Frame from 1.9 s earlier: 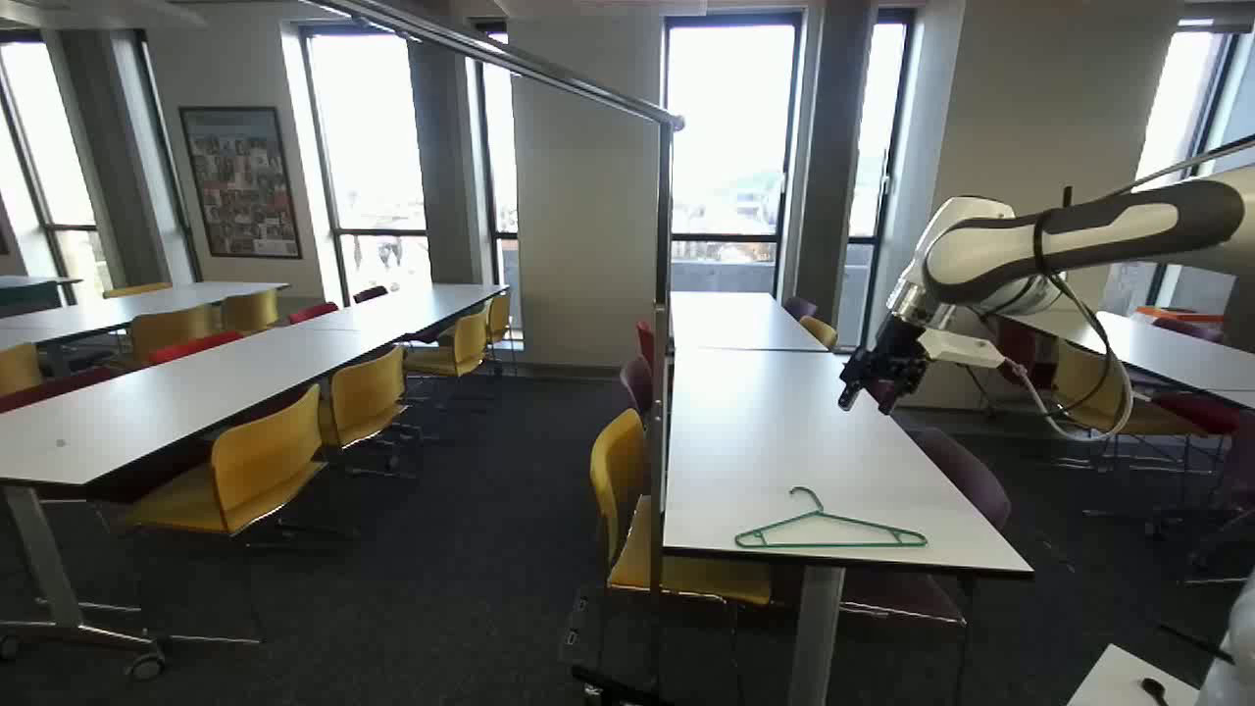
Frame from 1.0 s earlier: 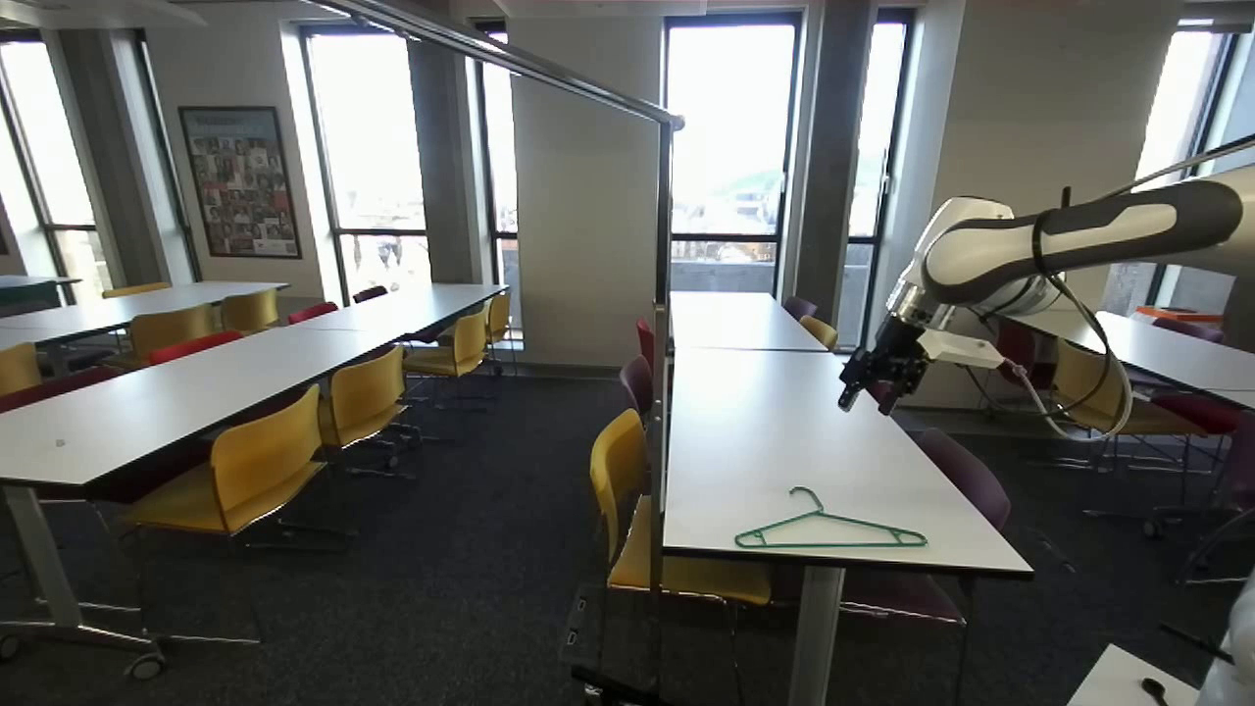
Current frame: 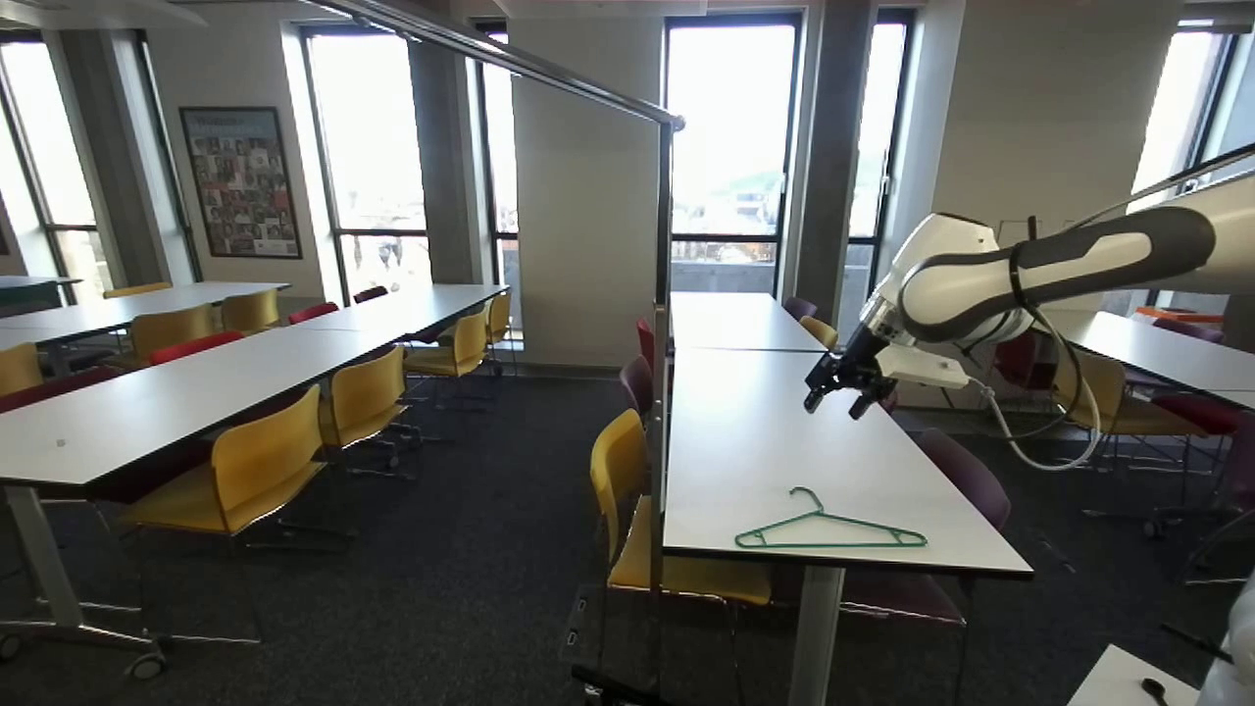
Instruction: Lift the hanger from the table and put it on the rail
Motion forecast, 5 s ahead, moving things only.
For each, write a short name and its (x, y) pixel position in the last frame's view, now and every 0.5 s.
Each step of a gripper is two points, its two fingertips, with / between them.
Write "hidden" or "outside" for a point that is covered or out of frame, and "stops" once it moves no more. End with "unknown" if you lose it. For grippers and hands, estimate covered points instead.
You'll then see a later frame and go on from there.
gripper: (851, 416)/(810, 411) (851, 431)/(804, 421) (858, 429)/(812, 417) (858, 441)/(811, 424) (865, 465)/(824, 442) (862, 491)/(827, 469) (859, 492)/(824, 470) (849, 506)/(818, 483) (842, 517)/(815, 494) (835, 528)/(808, 506) (834, 528)/(807, 506)

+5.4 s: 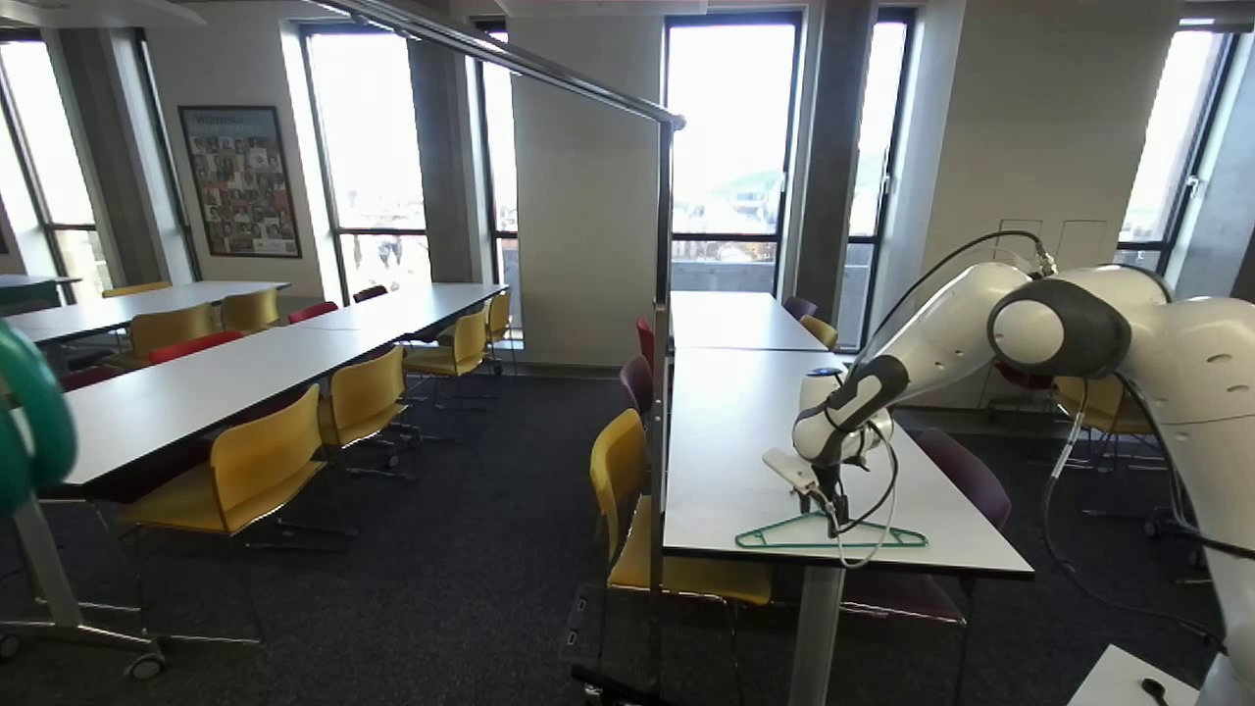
gripper: (833, 536)/(806, 513) (830, 557)/(804, 534) (825, 552)/(805, 528) (829, 553)/(813, 528) (832, 553)/(817, 528) stops

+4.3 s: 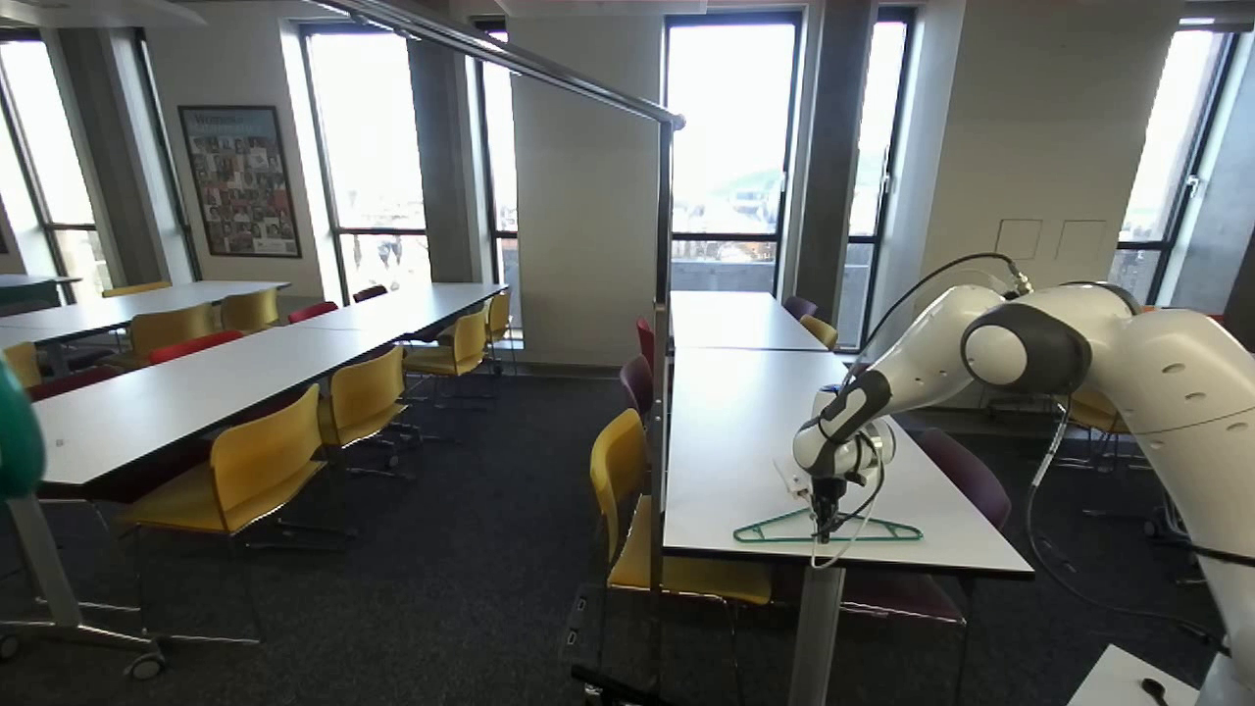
green plastic hanger: (826, 520) (826, 510) (825, 498) (820, 471) (824, 445) (828, 420) (832, 398) (833, 385) (829, 371) (819, 359) (810, 345)
gripper: (824, 542)/(822, 539) (825, 539)/(824, 537) (824, 520)/(822, 517) (818, 497)/(817, 494) (820, 468)/(819, 465) (828, 448)/(827, 445) (838, 426)/(837, 422) (844, 410)/(843, 406) (827, 409)/(826, 405) (818, 392)/(817, 388) (809, 377)/(808, 373)

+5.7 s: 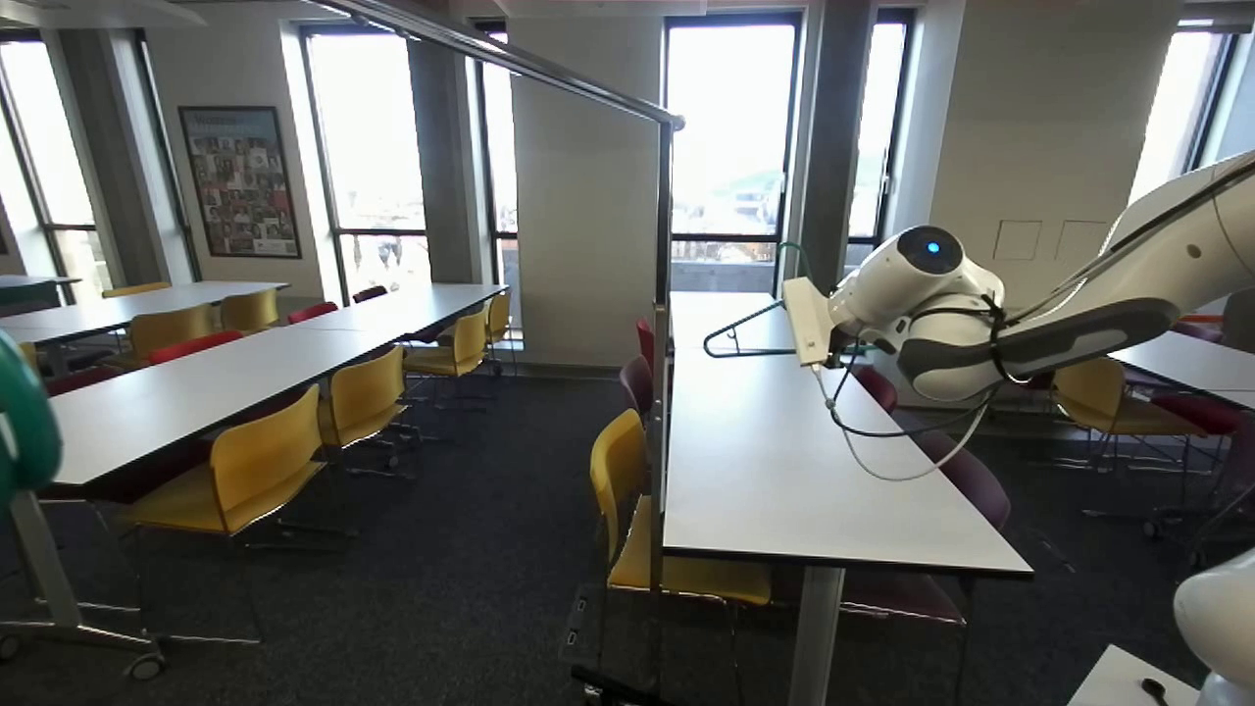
green plastic hanger: (802, 320) (797, 342) (793, 351) (792, 348) (792, 328) (790, 304) (788, 282) (786, 278) (786, 278) (781, 272) (767, 245)
gripper: (803, 353)/(802, 349) (793, 382)/(792, 377) (784, 396)/(784, 391) (780, 391)/(781, 386) (779, 372)/(779, 367) (774, 344)/(775, 339) (770, 327)/(770, 322) (768, 326)/(768, 321) (768, 327)/(768, 321) (765, 327)/(766, 322) (745, 292)/(745, 286)

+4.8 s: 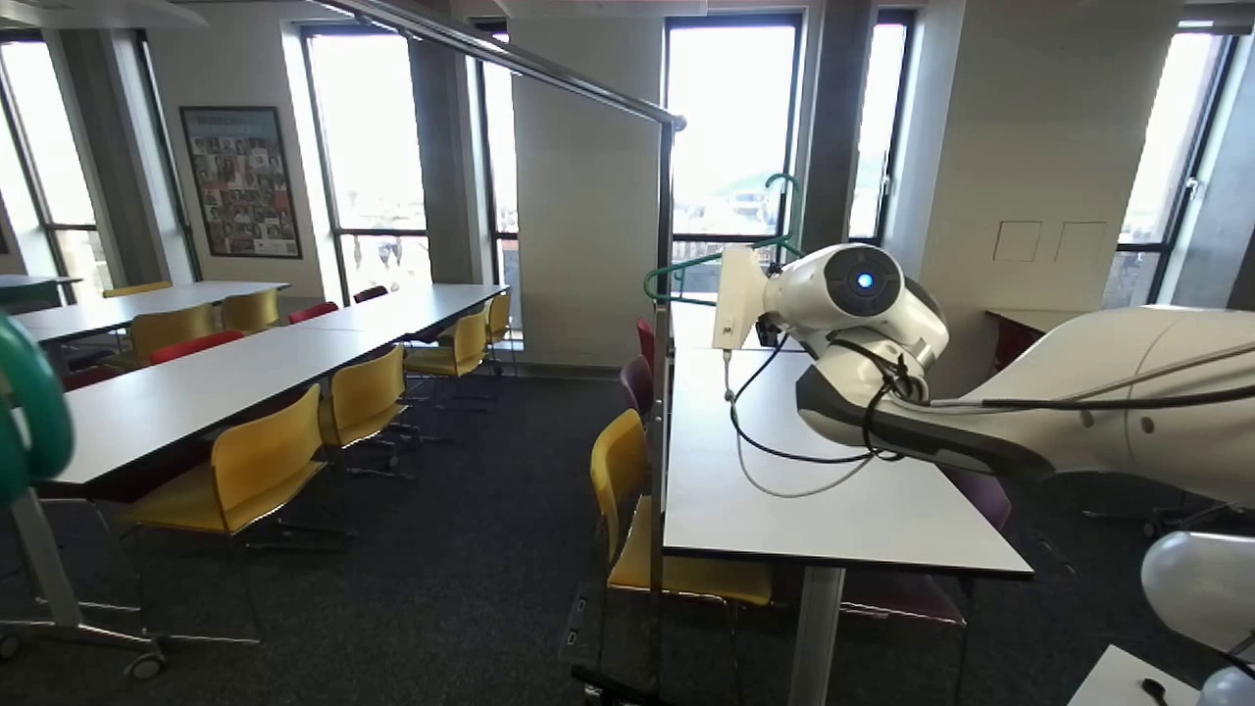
green plastic hanger: (775, 263) (761, 225) (757, 200) (740, 181) (726, 155) (721, 139) (716, 129) (706, 146) (694, 163) (688, 173) (686, 181)
gripper: (754, 311)/(754, 306) (740, 268)/(741, 263) (735, 248)/(736, 243) (717, 227)/(717, 222) (704, 205)/(704, 200) (706, 189)/(706, 184) (707, 178)/(705, 173) (697, 196)/(695, 191) (687, 214)/(685, 209) (684, 224)/(682, 220) (680, 228)/(679, 223)

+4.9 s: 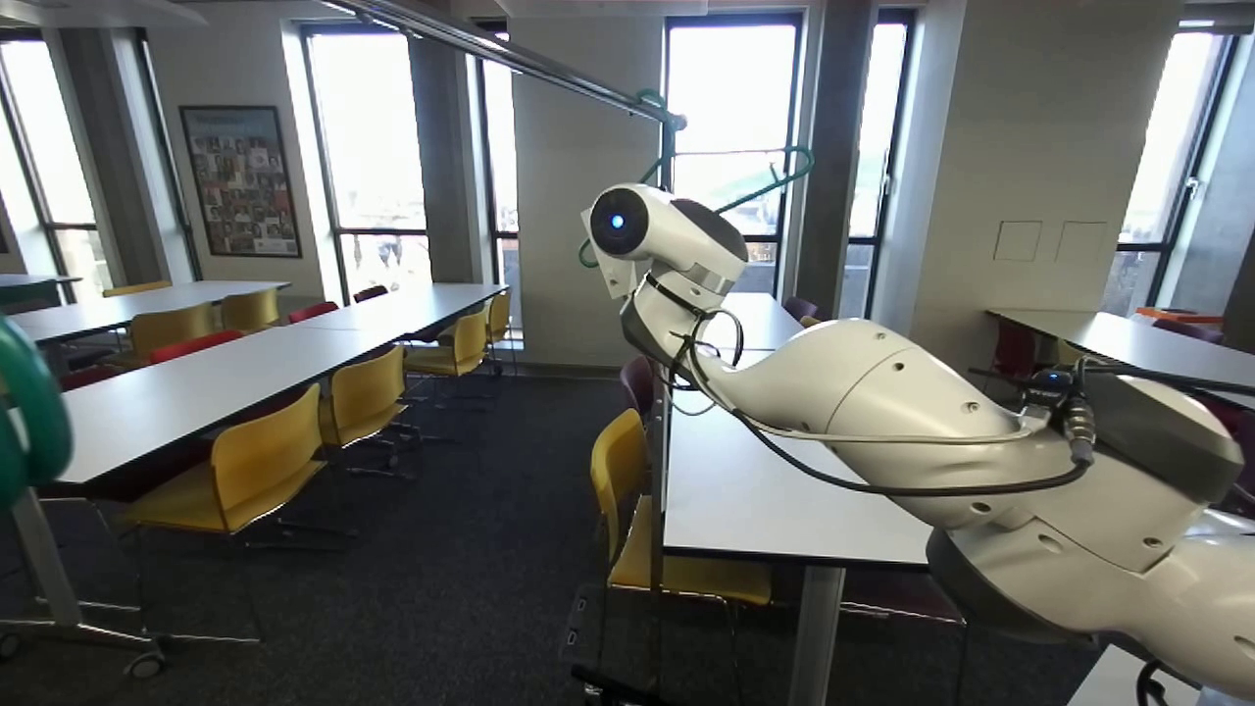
green plastic hanger: (686, 180) (681, 182) (677, 182) (669, 183) (651, 184) stops
gripper: (681, 228)/(679, 223) (673, 232)/(671, 227) (669, 230)/(668, 225) (663, 229)/(663, 223) (701, 211)/(706, 172) (675, 262)/(684, 208) (662, 284)/(675, 222) (677, 300)/(695, 243) (701, 344)/(713, 296) (716, 385)/(719, 344) (769, 424)/(761, 397)

